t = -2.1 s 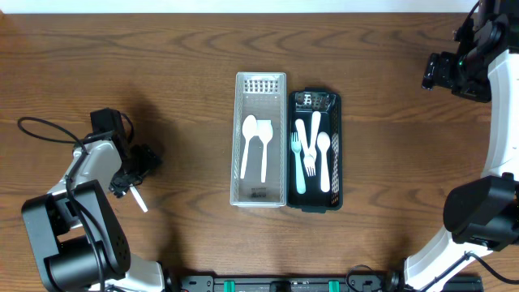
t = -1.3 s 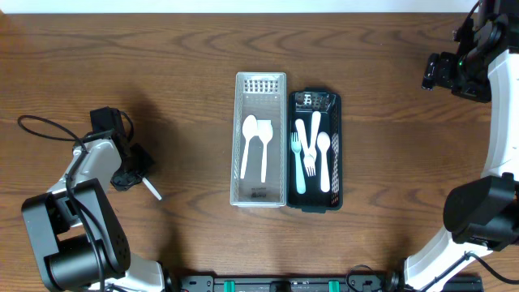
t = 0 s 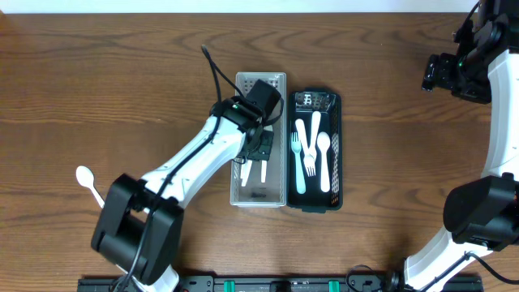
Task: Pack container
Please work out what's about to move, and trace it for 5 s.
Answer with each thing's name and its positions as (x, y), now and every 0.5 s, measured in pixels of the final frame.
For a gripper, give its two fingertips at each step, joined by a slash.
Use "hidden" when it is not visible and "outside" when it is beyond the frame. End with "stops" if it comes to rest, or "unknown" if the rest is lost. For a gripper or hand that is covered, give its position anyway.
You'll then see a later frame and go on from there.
white plastic spoon: (249, 156) (246, 166) stops
white plastic spoon: (94, 192) (94, 192) (94, 192) (94, 192) (95, 191) (101, 188) (115, 176) (174, 135) (247, 148) (264, 153) (264, 154)
robot's left gripper: (250, 149)/(257, 151) (189, 117)/(218, 118) (59, 172)/(87, 144) (83, 204)/(106, 177) (93, 198)/(112, 178) (103, 188)/(108, 183) (112, 189)/(113, 188) (182, 122)/(183, 122) (250, 138)/(251, 138) (238, 137)/(256, 143) (137, 82)/(181, 77)
robot's right gripper: (424, 85)/(460, 95) (424, 85)/(461, 95) (424, 85)/(461, 95) (424, 85)/(461, 95) (424, 85)/(460, 95) (424, 85)/(460, 95) (424, 85)/(460, 94) (425, 82)/(461, 92) (424, 83)/(461, 92) (424, 83)/(461, 92) (396, 34)/(439, 39)

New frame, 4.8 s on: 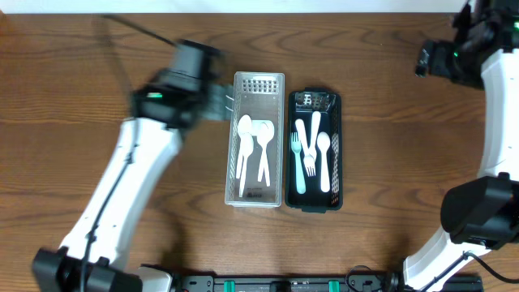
robot's left gripper: (176, 91)/(218, 94) (109, 87)/(152, 79) (105, 119)/(151, 110) (119, 159)/(162, 149) (122, 160)/(163, 151) (123, 161)/(164, 152) (125, 163)/(166, 154) (127, 165)/(167, 156) (128, 166)/(168, 158) (126, 174)/(167, 166) (111, 165)/(157, 156)
robot's right gripper: (415, 63)/(458, 72) (390, 24)/(434, 28) (394, 84)/(438, 88) (375, 161)/(413, 164) (370, 187)/(408, 191) (377, 166)/(420, 167) (387, 151)/(434, 152) (372, 164)/(415, 160) stops

